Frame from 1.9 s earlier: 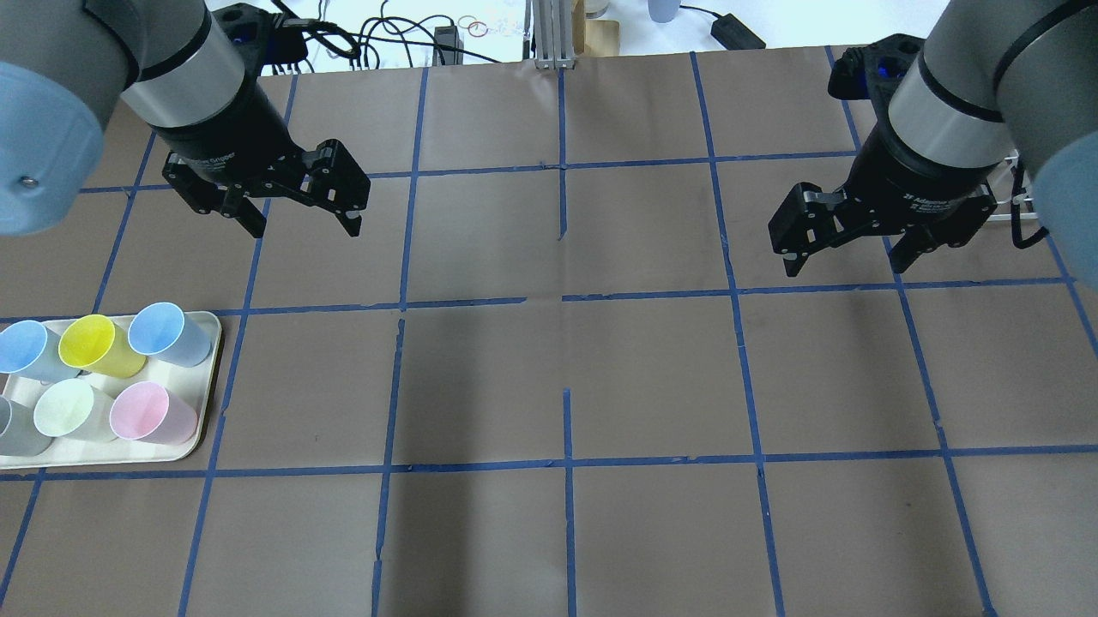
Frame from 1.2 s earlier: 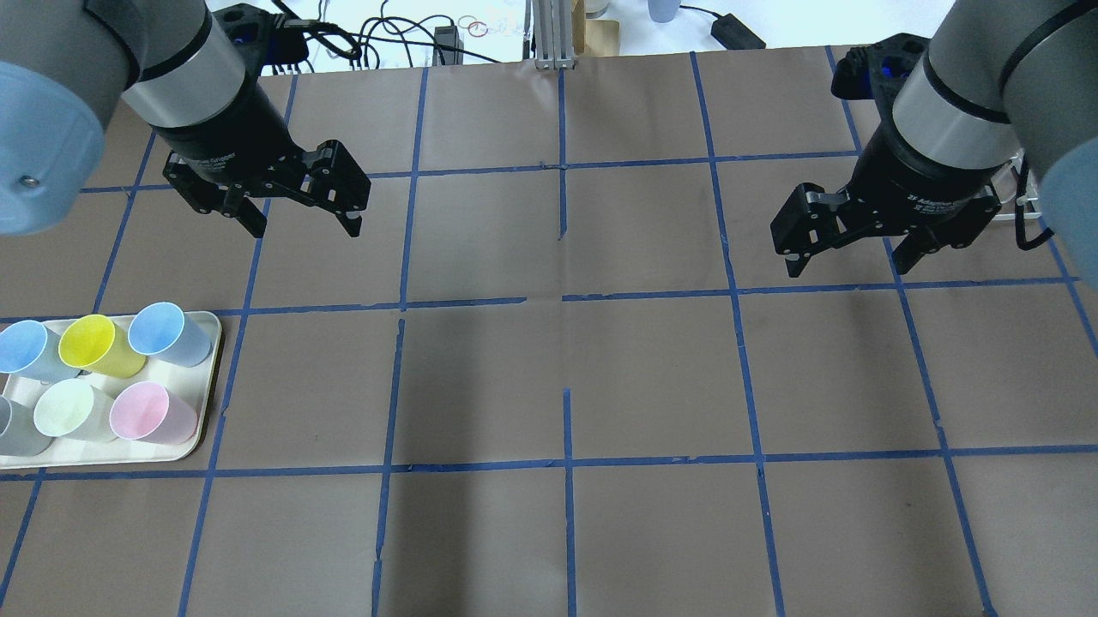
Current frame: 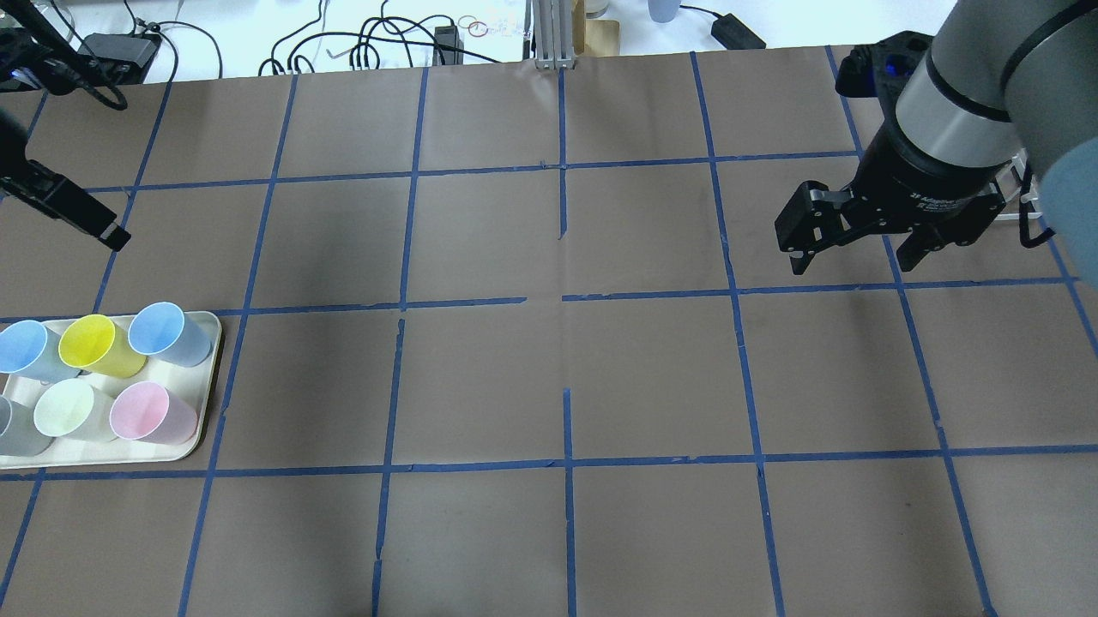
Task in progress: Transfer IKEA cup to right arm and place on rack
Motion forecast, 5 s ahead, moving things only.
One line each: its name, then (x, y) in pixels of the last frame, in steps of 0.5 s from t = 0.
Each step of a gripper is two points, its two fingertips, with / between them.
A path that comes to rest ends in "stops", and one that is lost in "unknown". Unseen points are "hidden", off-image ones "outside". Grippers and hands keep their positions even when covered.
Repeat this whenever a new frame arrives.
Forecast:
yellow plastic cup: (101, 346) (101, 346) (101, 346) (101, 346) (101, 346) (101, 346) (101, 346) (93, 322) (84, 296) (118, 250) (237, 164)
robot's left gripper: (63, 214)/(121, 243) (24, 241)/(68, 275) (22, 288)/(62, 317) (41, 302)/(79, 329) (55, 317)/(91, 342) (63, 326)/(93, 347) (80, 337)/(86, 341) (73, 329)/(74, 330) (48, 297)/(50, 298) (92, 248)/(93, 248) (212, 182)/(213, 181)
robot's right gripper: (801, 265)/(899, 263) (801, 266)/(899, 264) (801, 265)/(899, 263) (802, 268)/(900, 266) (801, 266)/(900, 264) (801, 265)/(900, 263) (801, 265)/(900, 262) (800, 264)/(899, 262) (788, 249)/(886, 250) (687, 204)/(767, 232) (642, 69)/(681, 162)

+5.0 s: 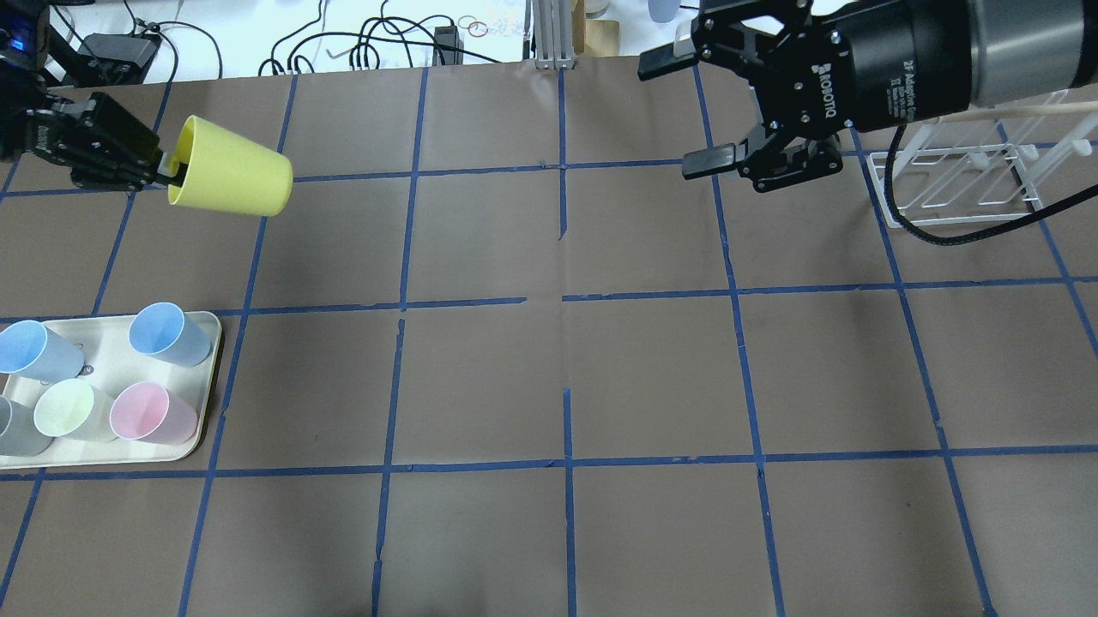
yellow plastic cup: (230, 170) (362, 60) (470, 29) (528, 24) (560, 27) (569, 28) (571, 29) (580, 26) (605, 17) (630, 8) (675, 9)
robot's left gripper: (205, 187)/(206, 186) (342, 94)/(342, 92) (450, 63)/(450, 61) (505, 57)/(505, 54) (536, 61)/(536, 58) (543, 62)/(543, 58) (544, 63)/(544, 60) (544, 64)/(544, 61) (544, 64)/(544, 61) (540, 84)/(544, 39) (522, 107)/(531, 6)
robot's right gripper: (641, 78)/(683, 167) outside/(688, 111) outside/(679, 81) outside/(670, 79) outside/(631, 90) outside/(616, 85) outside/(587, 89) outside/(581, 80) outside/(580, 69) outside/(615, 43) outside/(697, 27)

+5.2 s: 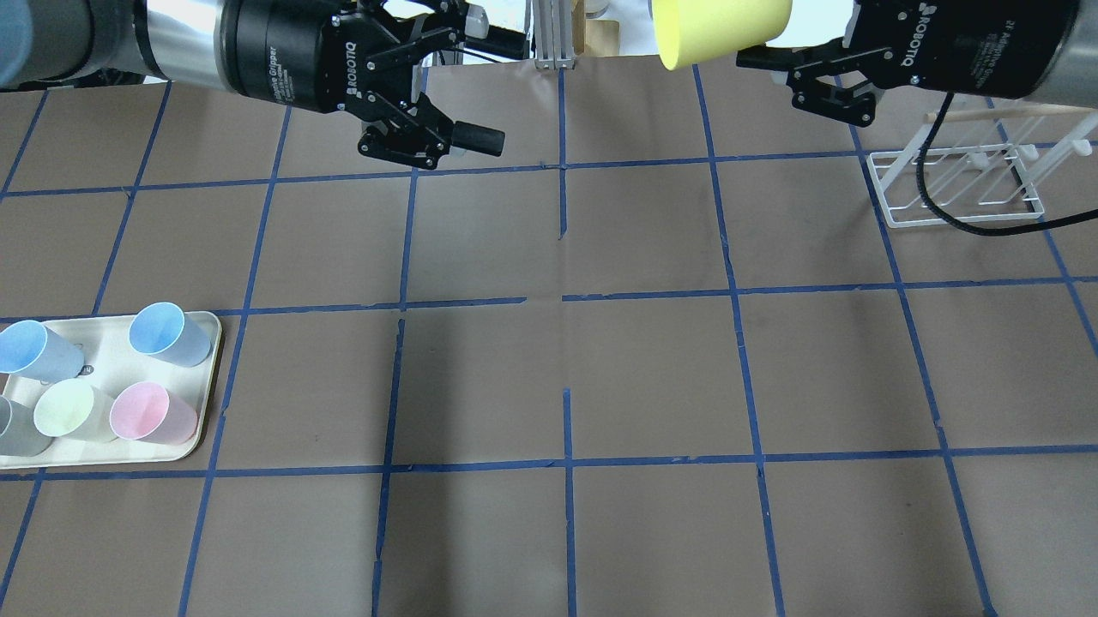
yellow plastic cup: (719, 21) (786, 127) (912, 188) (992, 176) (1011, 155) (1024, 139) (1007, 137) (994, 148) (983, 160) (972, 171) (967, 179)
robot's left gripper: (508, 138)/(527, 48) (424, 211)/(475, 157) (312, 209)/(387, 179) (257, 199)/(341, 181) (238, 186)/(326, 176) (244, 197)/(332, 184) stops
robot's right gripper: outside/(735, 49) (793, 98)/(822, 149) (914, 182)/(969, 193) (989, 162)/(1052, 156) (1007, 130)/(1066, 125) (1021, 120)/(1077, 117) (1006, 121)/(1059, 119) (992, 125)/(1041, 124) (982, 137)/(1029, 136) (971, 156)/(1017, 155) (965, 168)/(1010, 168)

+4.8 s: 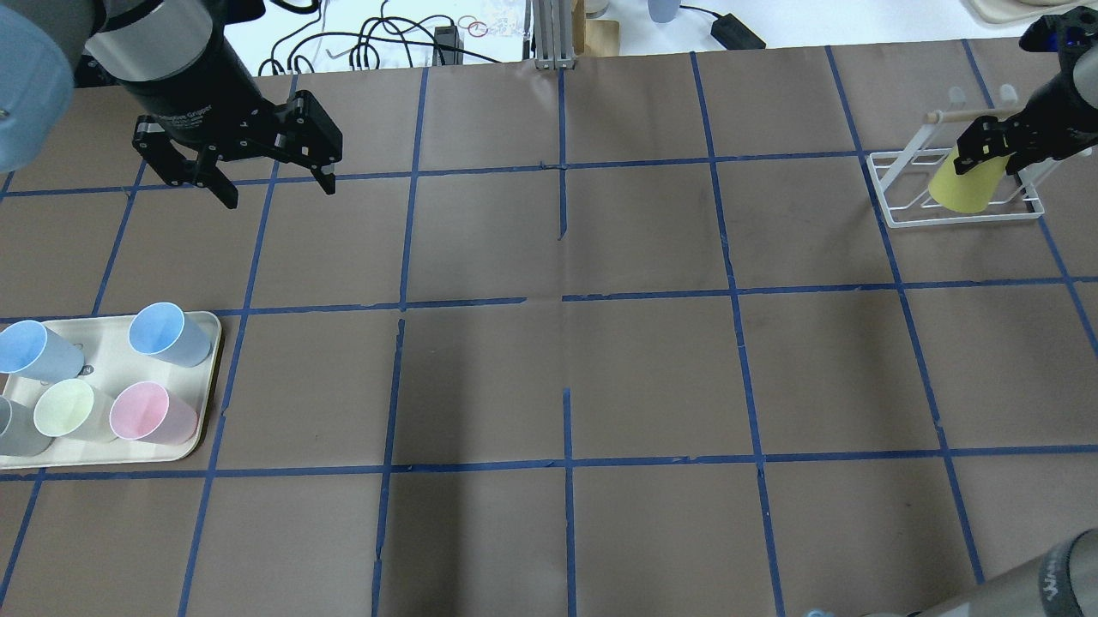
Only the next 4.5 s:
robot's right gripper: (968, 163)/(1013, 163) (963, 170)/(1008, 170) (960, 163)/(1027, 163) (984, 161)/(1061, 161) (945, 184)/(1032, 191) (839, 191)/(930, 198) (800, 200)/(890, 206) (782, 203)/(873, 206) (772, 206)/(864, 208) (771, 207)/(862, 208)

